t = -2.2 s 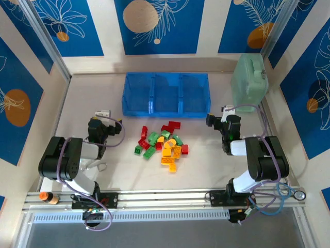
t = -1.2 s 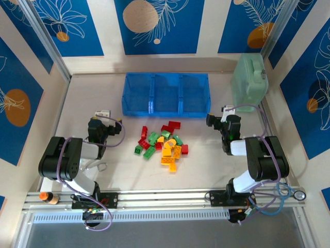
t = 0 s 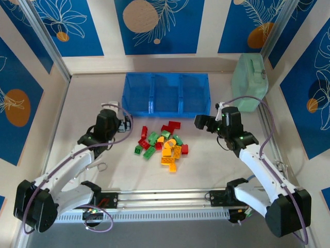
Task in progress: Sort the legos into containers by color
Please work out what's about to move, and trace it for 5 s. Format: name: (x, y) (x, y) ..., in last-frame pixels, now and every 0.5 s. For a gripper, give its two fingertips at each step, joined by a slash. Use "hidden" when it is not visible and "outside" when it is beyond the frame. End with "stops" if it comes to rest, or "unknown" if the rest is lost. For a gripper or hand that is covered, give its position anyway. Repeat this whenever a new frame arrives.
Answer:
robot's left gripper: (109, 116)/(128, 116) (129, 140)/(140, 141) (134, 149)/(143, 149) (136, 150)/(142, 150) (135, 142)/(140, 143) (138, 127)/(144, 127) (134, 108)/(139, 107) (136, 102)/(141, 102) (143, 98)/(148, 98) (162, 90)/(167, 91) (161, 93)/(174, 94)
robot's right gripper: (199, 118)/(216, 120) (192, 127)/(206, 127) (191, 129)/(204, 129) (191, 130)/(203, 131) (190, 131)/(202, 132) (189, 132)/(202, 132) (190, 134)/(203, 135) (191, 136)/(204, 137) (191, 136)/(204, 137) (189, 138)/(203, 138) (189, 139)/(202, 139)

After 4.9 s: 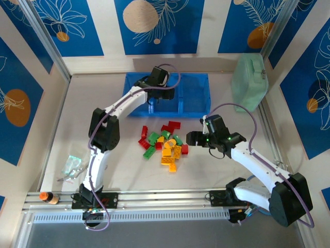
small red brick: (185, 149) (185, 149) (185, 149) (185, 149) (189, 136) (195, 118) hidden (198, 89) stops
robot's left gripper: (163, 94)/(172, 95) (154, 96)/(168, 97) (132, 135)/(146, 136) (125, 146)/(137, 145) (124, 145)/(137, 144) (125, 147)/(137, 146) (129, 148)/(141, 148) (154, 150)/(165, 155) (163, 155)/(176, 161) stops
robot's right gripper: (189, 139)/(202, 139) (187, 140)/(201, 140) (181, 143)/(192, 141) (184, 150)/(192, 149) (186, 147)/(192, 147) (195, 106)/(201, 106) (187, 104)/(205, 104) (191, 123)/(209, 125) (193, 130)/(210, 132) (196, 131)/(212, 134) (197, 132)/(212, 136)

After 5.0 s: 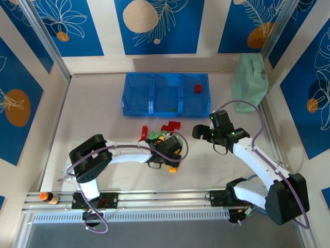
robot's left gripper: (162, 156)/(176, 161) (161, 158)/(173, 161) (159, 159)/(169, 162) (142, 125)/(153, 126) (129, 92)/(143, 92) (126, 86)/(143, 86) (120, 127)/(135, 128) (113, 142)/(128, 141) (117, 147)/(131, 148) (119, 153)/(133, 154) (132, 148)/(146, 151)
robot's right gripper: (197, 132)/(212, 136) (197, 132)/(212, 135) (197, 131)/(212, 135) (195, 133)/(210, 135) (188, 142)/(204, 142) (180, 159)/(196, 155) (168, 170)/(179, 165) (164, 168)/(169, 165) (142, 110)/(147, 109) (139, 98)/(150, 95) (148, 90)/(164, 85)

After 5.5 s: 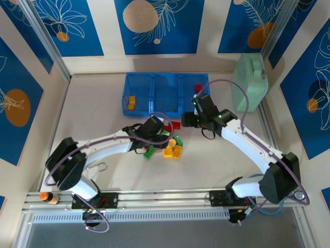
small green brick: (166, 134) hidden hidden hidden hidden hidden hidden (161, 96) stops
robot's left gripper: (153, 137)/(165, 140) (160, 128)/(172, 131) (161, 132)/(170, 135) (162, 132)/(168, 134) (165, 103)/(173, 105) (161, 89)/(172, 93) (153, 89)/(167, 93) (133, 128)/(146, 131) (126, 137)/(139, 139) stops
robot's right gripper: (186, 119)/(199, 118) (197, 130)/(210, 132) (197, 129)/(210, 132) (199, 130)/(211, 132) (198, 130)/(210, 133) (198, 134)/(210, 137) (186, 139)/(197, 139) (176, 140)/(185, 137) (175, 140)/(184, 137) (175, 138)/(183, 136) (176, 137)/(184, 135)

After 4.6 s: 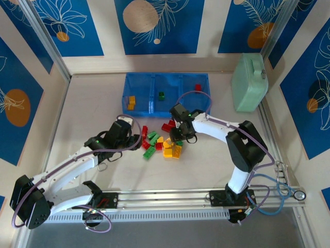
long green brick: (177, 141) (177, 141) hidden hidden hidden (167, 104) stops
long green brick: (149, 152) (149, 152) (149, 152) (149, 152) (149, 152) (149, 152) hidden hidden hidden (168, 103) (170, 101)
long red brick: (144, 144) (144, 144) (144, 144) (144, 144) (144, 144) (144, 144) hidden hidden hidden (137, 141) (137, 141)
robot's left gripper: (126, 137)/(139, 139) (126, 137)/(138, 138) (125, 138)/(137, 139) (124, 139)/(136, 141) (129, 149)/(141, 151) (137, 153)/(148, 157) (143, 153)/(153, 156) (151, 150)/(156, 152) (165, 103)/(170, 105) (163, 91)/(175, 95) (148, 99)/(160, 103)
robot's right gripper: (175, 138)/(183, 136) (176, 138)/(184, 136) (177, 143)/(183, 141) (173, 128)/(178, 126) (167, 101)/(173, 100) (163, 96)/(176, 92) (180, 110)/(193, 108) (190, 121)/(203, 121) (193, 135)/(205, 135) (193, 138)/(205, 138) (171, 135)/(186, 130)

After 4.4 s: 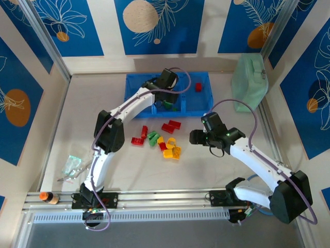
narrow green brick: (154, 139) (154, 139) (154, 139) (154, 139) (155, 139) (156, 134) (157, 121) (168, 102) stops
robot's left gripper: (164, 94)/(173, 97) (153, 94)/(166, 98) (128, 133)/(141, 135) (118, 142)/(130, 143) (117, 143)/(129, 144) (116, 145)/(128, 145) (116, 145)/(128, 145) (122, 147)/(133, 148) (131, 146)/(142, 148) (150, 132)/(159, 135) (151, 131)/(157, 134)
robot's right gripper: (194, 138)/(206, 138) (179, 136)/(194, 133) (153, 136)/(166, 126) (148, 141)/(160, 131) (151, 141)/(160, 133) (151, 140)/(159, 133) (152, 129)/(161, 122) (166, 94)/(176, 90) (163, 93)/(177, 87) (176, 101)/(192, 96) (188, 119)/(204, 116)

